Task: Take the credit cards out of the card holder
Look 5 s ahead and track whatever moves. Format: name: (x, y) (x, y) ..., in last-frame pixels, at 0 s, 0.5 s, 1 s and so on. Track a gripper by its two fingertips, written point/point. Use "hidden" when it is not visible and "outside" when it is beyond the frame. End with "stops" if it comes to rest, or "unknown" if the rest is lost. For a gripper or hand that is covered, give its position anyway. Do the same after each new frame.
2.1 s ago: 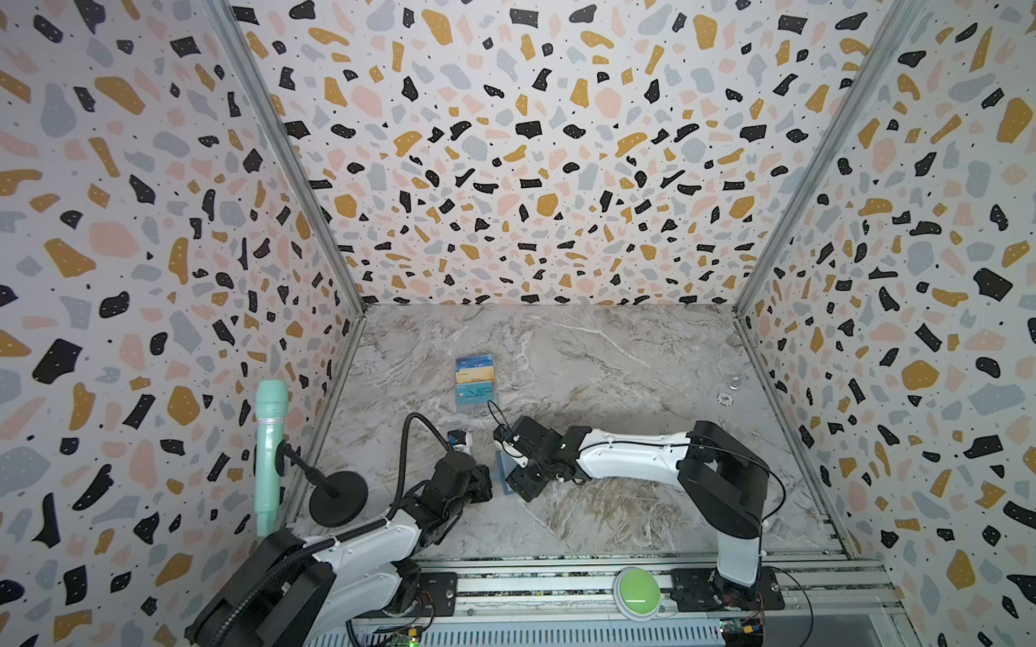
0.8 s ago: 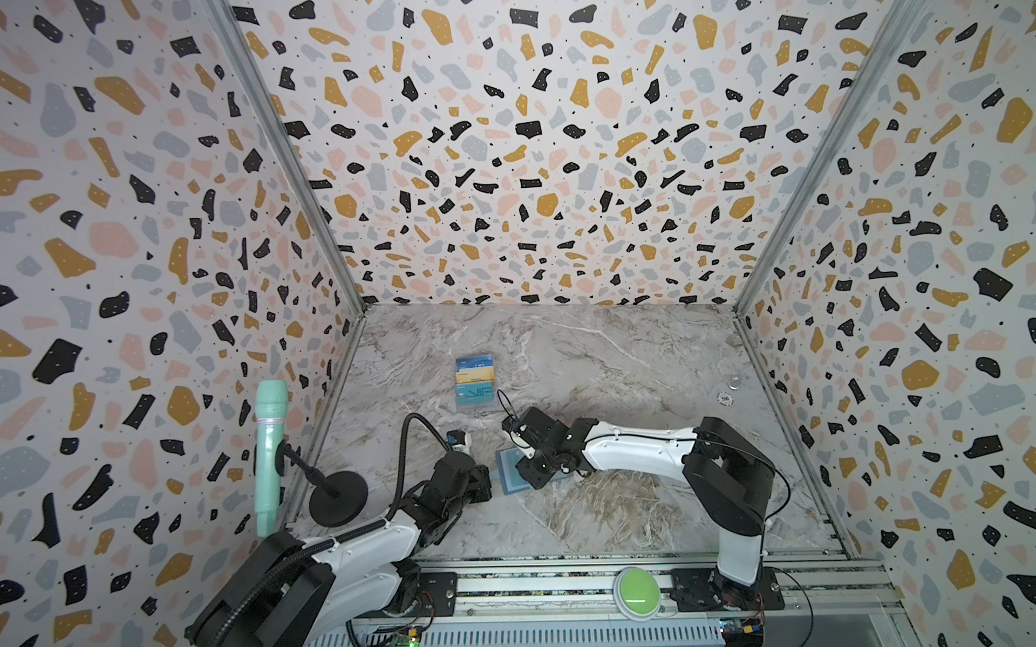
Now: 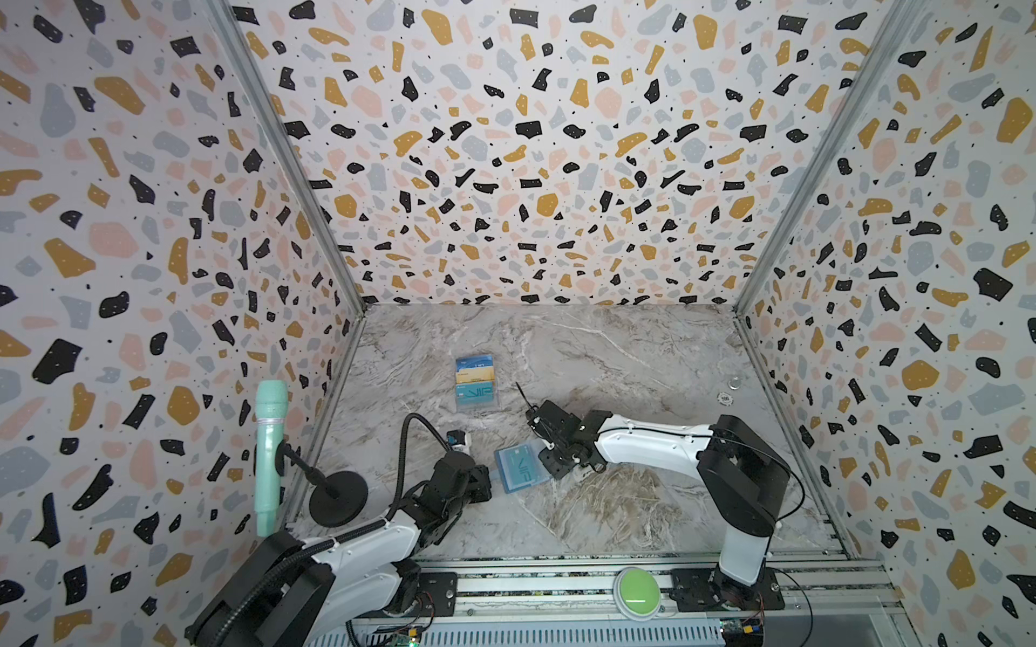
robot's left gripper: (483, 471)/(486, 471) (483, 471)/(486, 471) (493, 464)/(496, 464) (506, 465)/(507, 465) (508, 465)/(508, 465) (506, 467)/(507, 467) (504, 469)/(504, 469) stops
robot's right gripper: (550, 462)/(563, 451) (546, 453)/(563, 440) (523, 459)/(536, 450) (524, 466)/(537, 459) (520, 467)/(536, 460) (517, 467)/(531, 462) (514, 467)/(526, 465) (514, 470)/(524, 468) (513, 473)/(522, 475) (509, 467)/(517, 471) (504, 470)/(513, 473)

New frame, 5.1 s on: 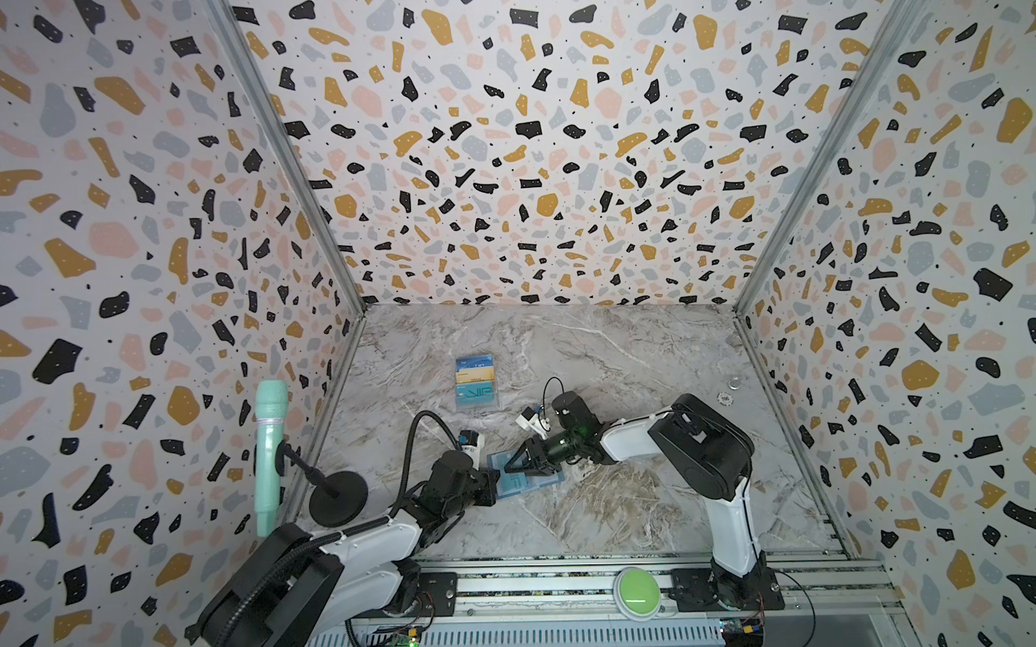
teal VIP card: (513, 472) (513, 472) (513, 472) (513, 472) (513, 472) (513, 472) (514, 471) (518, 466) (520, 464) (524, 461) (535, 450)
robot's right gripper: (505, 470)/(513, 474) (511, 470)/(517, 474) (511, 470)/(517, 474) (512, 470)/(517, 474) (512, 471)/(518, 475) (512, 471)/(518, 475) (513, 469)/(517, 473) (518, 461)/(522, 464) (522, 464)/(525, 466) (528, 466)/(528, 466) (539, 456)/(539, 456)

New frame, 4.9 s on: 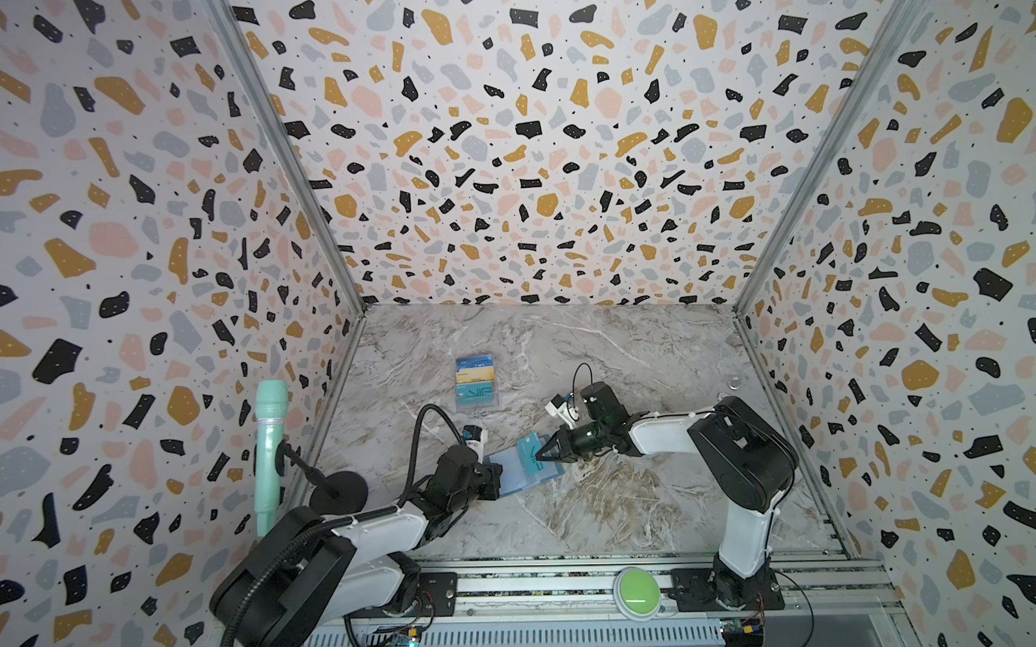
teal VIP card: (533, 453) (552, 433) (568, 404) (570, 416) (561, 441) (555, 441) (552, 442) (554, 428) (559, 392) (550, 383) (547, 383)
robot's left gripper: (499, 468)/(499, 468) (497, 460)/(504, 460) (514, 401)/(530, 407) (539, 405)/(549, 423) (549, 417)/(553, 431) (549, 428)/(551, 436) (548, 436)/(548, 439) (550, 431)/(550, 431) (548, 388)/(548, 388) (540, 381)/(540, 381) (536, 382)/(536, 382)
robot's right gripper: (537, 457)/(537, 457) (558, 436)/(558, 436) (577, 412)/(577, 412) (579, 422)/(580, 422) (567, 449)/(567, 448) (561, 446)/(561, 446) (560, 445)/(560, 444) (568, 448)/(570, 424) (577, 429)/(579, 411) (568, 407)/(565, 393) (561, 391)/(561, 391)

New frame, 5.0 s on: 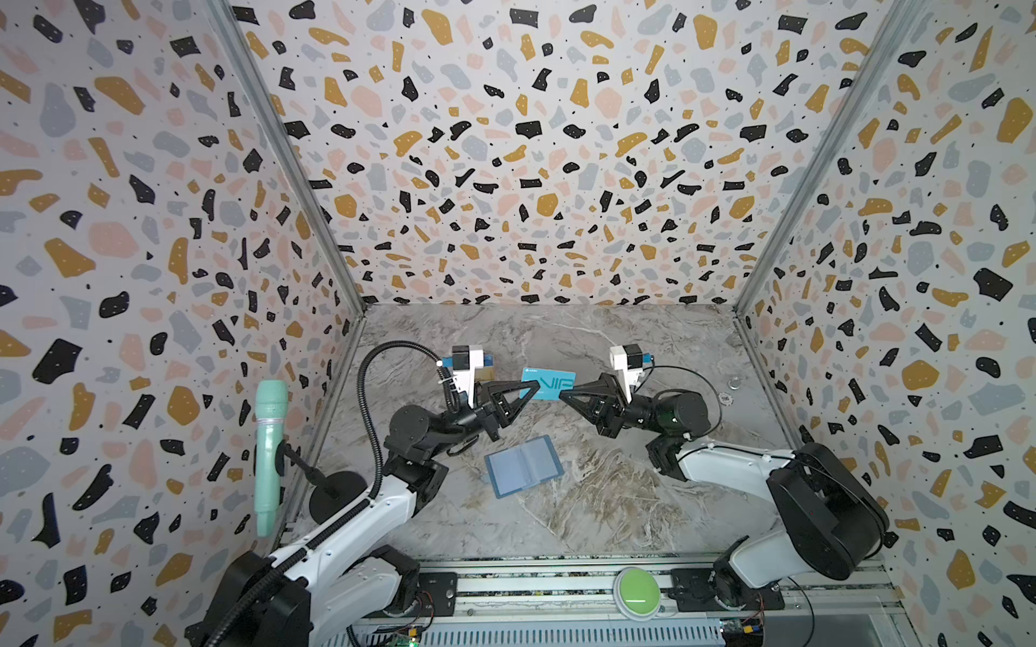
teal VIP card: (547, 383) (567, 378) (572, 413) (563, 442) (554, 443) (549, 448) (547, 445) (547, 443) (545, 441) (534, 423) (501, 396)
robot's left gripper: (536, 382)/(536, 382) (536, 375)/(549, 391) (538, 400)/(547, 423) (542, 432)/(542, 449) (542, 441)/(541, 456) (542, 425)/(543, 439) (542, 432)/(543, 443) (543, 436)/(543, 441) (543, 439)/(543, 439) (531, 419)/(531, 420) (494, 390)/(494, 391)
robot's right gripper: (561, 391)/(561, 391) (581, 387)/(581, 387) (593, 422)/(593, 422) (575, 450)/(575, 449) (566, 448)/(566, 447) (564, 450)/(564, 450) (562, 448)/(562, 448) (561, 446)/(561, 446) (561, 446)/(561, 443) (572, 437)/(582, 404) (586, 418)/(608, 396)

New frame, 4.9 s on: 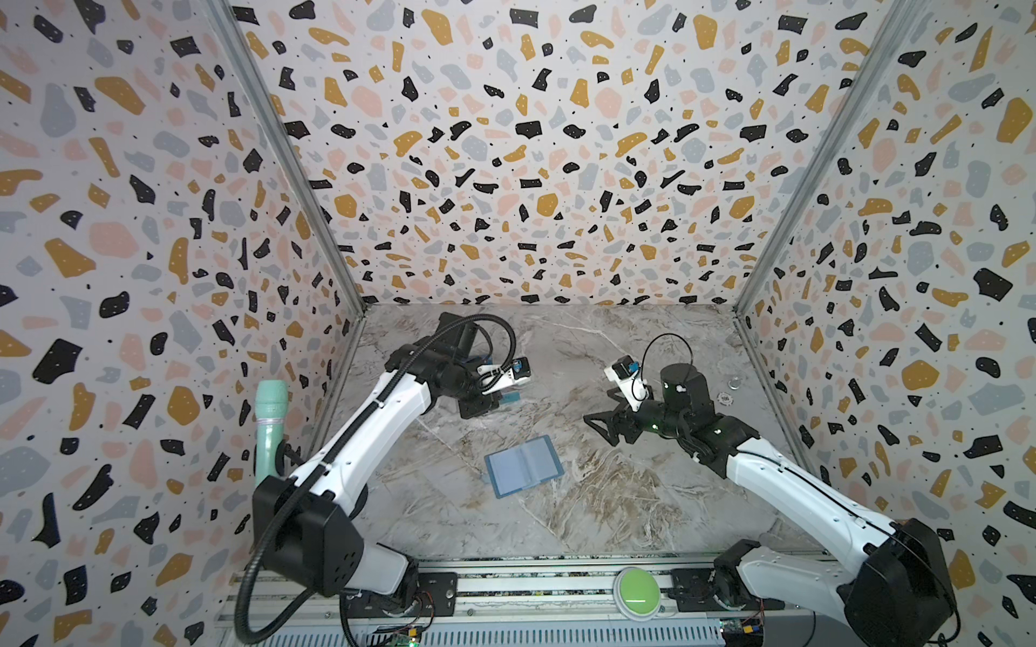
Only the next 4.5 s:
teal VIP card: (505, 396) (476, 391) stops
robot's left gripper: (500, 397)/(500, 397) (476, 380)/(476, 381) (473, 386)/(473, 386) (479, 388)/(479, 388) (481, 390)/(481, 390) (474, 367)/(482, 394) (433, 355)/(467, 378) (404, 407)/(446, 409) (393, 409)/(436, 404) (391, 409)/(434, 402)
robot's right gripper: (585, 418)/(606, 395) (587, 419)/(611, 398) (587, 417)/(612, 397) (587, 418)/(612, 398) (587, 417)/(612, 397) (588, 415)/(613, 395) (650, 378)/(691, 374) (684, 406)/(726, 412) (674, 396)/(714, 396) (673, 396)/(713, 396)

